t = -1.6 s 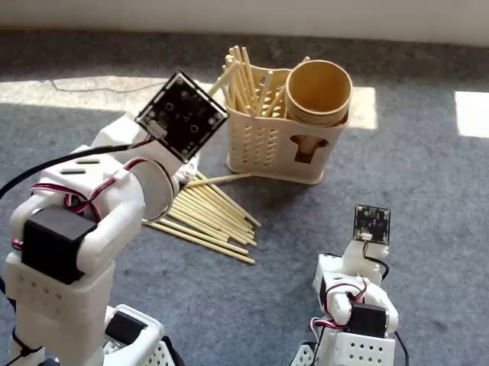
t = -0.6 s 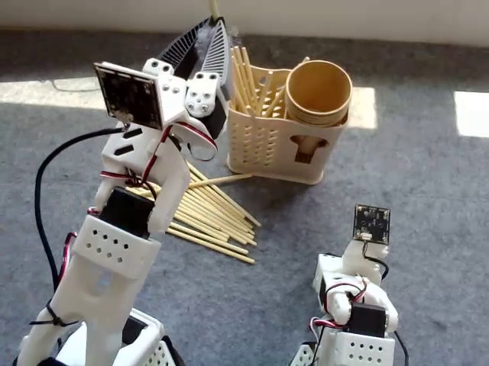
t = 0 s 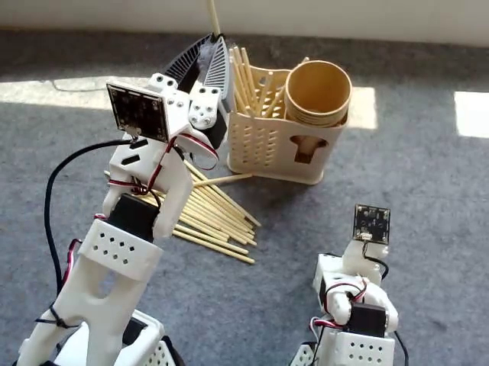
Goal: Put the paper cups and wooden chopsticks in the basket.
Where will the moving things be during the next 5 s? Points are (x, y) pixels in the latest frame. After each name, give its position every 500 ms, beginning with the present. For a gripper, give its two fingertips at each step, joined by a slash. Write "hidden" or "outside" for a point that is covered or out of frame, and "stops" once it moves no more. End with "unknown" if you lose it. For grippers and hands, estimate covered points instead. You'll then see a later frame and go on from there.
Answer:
beige plastic basket: (282, 125) (281, 126) (273, 152) (259, 197) (254, 206) stops
stack of brown paper cups: (317, 99) (316, 101) (303, 161) (283, 256) (281, 265) (280, 265) (279, 265) (279, 265) (279, 265) (278, 261) (282, 256)
bundle of wooden chopsticks: (249, 103) (249, 104) (240, 160) (228, 255) (231, 271) stops
wooden chopstick: (222, 50) (226, 52) (233, 131) (235, 258) (228, 274) stops
wooden chopstick: (191, 185) (191, 185) (187, 181) (180, 174) stops
left gripper: (213, 33)/(222, 34) (219, 26)/(229, 27) (227, 27)/(235, 29) (232, 35)/(238, 36) (204, 45)/(209, 47) (143, 91)/(149, 93) (102, 151)/(108, 152) (101, 175)/(107, 175) (100, 198)/(106, 198) (99, 203)/(105, 203) (99, 203)/(105, 203)
right gripper: (358, 255)/(364, 256) (358, 255)/(364, 256) (358, 255)/(364, 256) (358, 255)/(364, 256) (358, 255)/(364, 256) (355, 255)/(362, 256) (347, 256)/(357, 256) (331, 259)/(351, 252) (315, 262)/(345, 249) (298, 263)/(329, 244) (302, 259)/(331, 244)

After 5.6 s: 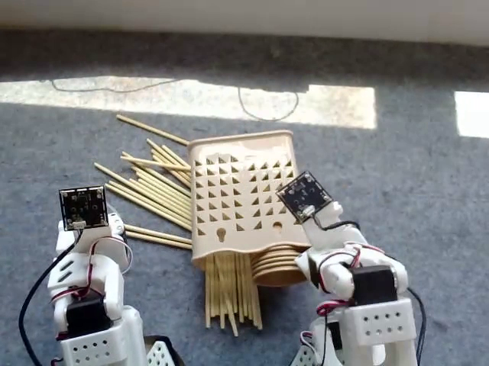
beige plastic basket: (249, 198) (251, 200) (254, 201) (256, 202) (253, 186) (249, 170) (247, 158) (242, 142) (233, 125) (219, 115) (202, 108)
stack of brown paper cups: (279, 255) (282, 255) (284, 256) (287, 257) (282, 238) (276, 220) (275, 202) (273, 173) (278, 141) (270, 129) (240, 122)
bundle of wooden chopsticks: (229, 264) (232, 265) (234, 266) (237, 267) (232, 249) (226, 232) (222, 210) (218, 177) (222, 156) (213, 149) (186, 138)
wooden chopstick: (222, 269) (227, 271) (231, 273) (235, 274) (231, 257) (226, 239) (220, 215) (230, 186) (244, 165) (234, 155) (207, 142)
wooden chopstick: (182, 168) (182, 168) (182, 168) (182, 168) (182, 162) (183, 156) stops
wooden chopstick: (170, 136) (170, 136) (170, 136) (170, 136) (166, 136) (162, 136) (162, 136) (162, 134) (160, 130) (157, 125) (154, 117)
right gripper: (300, 255)/(325, 239) (298, 257)/(321, 242) (296, 260)/(317, 244) (294, 262)/(313, 246) (296, 244)/(311, 234) (299, 226)/(310, 221) (301, 205)/(311, 203) (298, 171)/(308, 169) (300, 135)/(309, 134) (289, 122)/(298, 120) (263, 116)/(272, 114)

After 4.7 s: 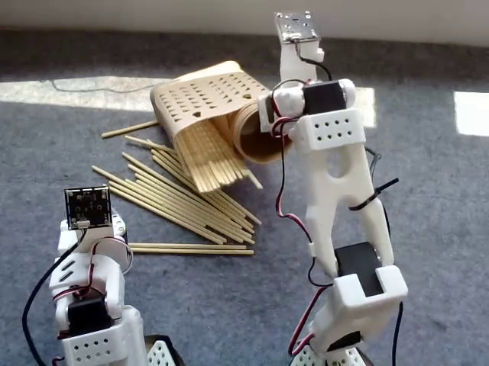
beige plastic basket: (212, 112) (195, 105) (192, 99) (193, 97) (197, 102) (201, 106) (202, 108) (202, 108) (202, 108) (202, 108) (212, 99)
stack of brown paper cups: (261, 129) (226, 118) (223, 104) (226, 101) (238, 116) (251, 131) (256, 137) stops
bundle of wooden chopsticks: (204, 148) (174, 131) (171, 122) (175, 122) (188, 136) (201, 149) (206, 155) (206, 155) (206, 155) (206, 155) (205, 146)
wooden chopstick: (225, 153) (195, 135) (192, 123) (195, 121) (205, 133) (216, 146) (220, 151) (220, 151) (220, 151) (220, 151) (218, 146)
wooden chopstick: (156, 123) (153, 113) (153, 112) (152, 111) (150, 108) (148, 106) stops
left gripper: (102, 204)/(108, 204) (102, 204)/(108, 204) (102, 204)/(108, 204) (100, 203)/(109, 203) (97, 201)/(112, 201) (93, 199)/(115, 198) (108, 191)/(136, 193) (135, 179)/(169, 185) (162, 166)/(202, 178) (168, 158)/(204, 167) (173, 151)/(185, 154)
right gripper: (280, 122)/(290, 120) (251, 113)/(261, 111) (249, 100)/(259, 99) (250, 98)/(263, 95) (256, 109)/(276, 105) (261, 121)/(289, 115) (279, 140)/(310, 135) (305, 165)/(336, 162) (330, 189)/(362, 189) (330, 192)/(360, 192) (330, 195)/(358, 196)

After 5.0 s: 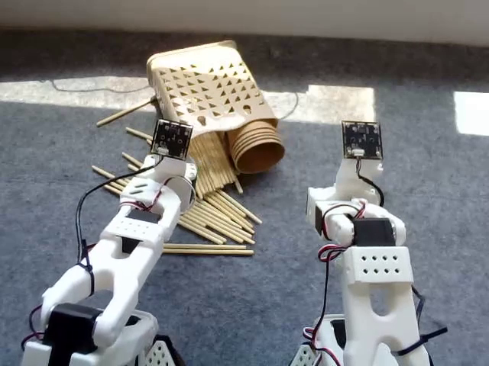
beige plastic basket: (212, 99) (209, 98) (202, 99) (178, 87) (165, 79) (165, 77) (207, 84) (244, 83) (244, 80) (248, 77) (252, 75)
stack of brown paper cups: (254, 140) (252, 136) (258, 113) (217, 71) (193, 50) (191, 49) (235, 85) (271, 97) (272, 85) (274, 92) (275, 99)
bundle of wooden chopsticks: (205, 146) (200, 143) (210, 128) (168, 99) (145, 84) (145, 82) (182, 102) (218, 108) (218, 98) (222, 101) (226, 104)
wooden chopstick: (218, 146) (216, 141) (220, 133) (180, 101) (161, 84) (161, 82) (196, 100) (230, 108) (229, 98) (232, 101) (235, 104)
left gripper: (173, 151)/(185, 154) (167, 137)/(176, 140) (156, 107)/(164, 108) (123, 87)/(130, 85) (109, 73)/(116, 71) (110, 70)/(117, 68) (152, 82)/(159, 82) (187, 85)/(195, 86) (186, 80)/(193, 80) (190, 81)/(198, 82) (195, 82)/(202, 84)
right gripper: (330, 195)/(358, 196) (340, 195)/(368, 197) (353, 193)/(380, 197) stops

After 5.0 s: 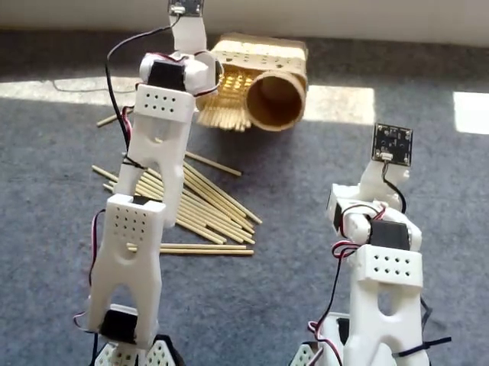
beige plastic basket: (252, 75) (246, 88) (256, 107) (263, 136) (259, 131) (252, 125) (250, 123) stops
stack of brown paper cups: (275, 99) (270, 116) (284, 140) (300, 148) (298, 130) (287, 103) (285, 95) (282, 87) stops
bundle of wooden chopsticks: (226, 104) (222, 118) (229, 139) (237, 157) (236, 145) (229, 123) (227, 109) (224, 96) stops
wooden chopstick: (235, 104) (235, 118) (242, 137) (246, 156) (247, 147) (245, 130) (239, 117) (233, 103) stops
left gripper: (195, 82)/(202, 84) (189, 98)/(197, 99) (199, 111)/(206, 114) (201, 123)/(209, 125) (198, 114)/(206, 115) (182, 100)/(194, 100) (139, 95)/(162, 91) (96, 89)/(130, 82) (104, 102)/(138, 106) (106, 109)/(139, 116) (116, 109)/(137, 119)
right gripper: (351, 196)/(379, 201) (351, 196)/(379, 201) (351, 196)/(379, 201) (369, 199)/(396, 206) (376, 201)/(403, 210) (372, 202)/(399, 211) (370, 204)/(397, 212) (369, 205)/(395, 213) (368, 205)/(394, 213) stops

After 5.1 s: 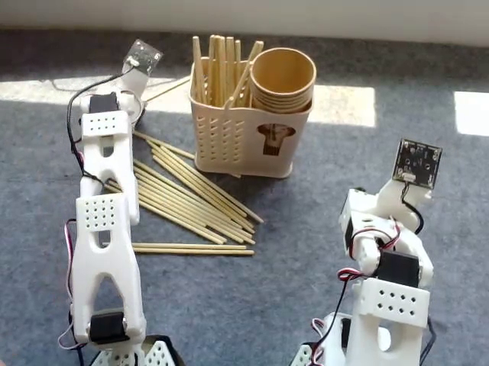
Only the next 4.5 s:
wooden chopstick: (145, 100) (144, 98) (144, 98) (144, 100) (136, 107) (131, 111) (131, 111) (118, 122) (101, 133) (83, 144)
left gripper: (118, 108)/(136, 120) (111, 114)/(125, 126) (90, 108)/(115, 116) (88, 111)/(116, 114) (105, 121)/(124, 127) (113, 125)/(130, 130) (113, 126)/(130, 131) (109, 128)/(118, 132) (96, 134)/(103, 137) (81, 140)/(88, 144)
right gripper: (364, 205)/(391, 213) (364, 205)/(391, 213) (364, 205)/(391, 213) (362, 207)/(389, 215) (362, 207)/(389, 215) (362, 207)/(389, 215) (362, 207)/(389, 215) (362, 207)/(389, 215) (359, 208)/(386, 214) (354, 209)/(381, 214)

